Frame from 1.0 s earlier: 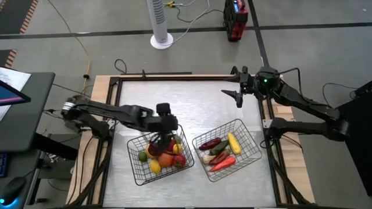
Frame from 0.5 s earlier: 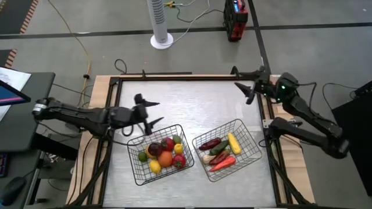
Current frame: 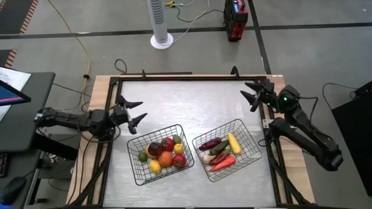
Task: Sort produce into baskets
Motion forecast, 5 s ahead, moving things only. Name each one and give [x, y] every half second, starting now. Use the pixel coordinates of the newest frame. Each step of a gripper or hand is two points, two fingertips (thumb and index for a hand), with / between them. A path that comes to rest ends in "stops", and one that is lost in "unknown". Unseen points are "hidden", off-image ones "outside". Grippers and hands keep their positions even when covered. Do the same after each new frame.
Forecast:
robot's left gripper: [144, 103]/[148, 113] [142, 107]/[145, 117] [144, 111]/[147, 120] stops
robot's right gripper: [240, 91]/[244, 83] [242, 100]/[245, 93] [236, 106]/[239, 100] stops

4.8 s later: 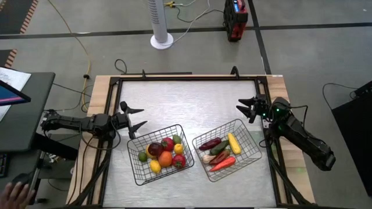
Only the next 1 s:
human hand: [1, 196]/[10, 183] [1, 192]/[11, 175] [2, 193]/[14, 176]

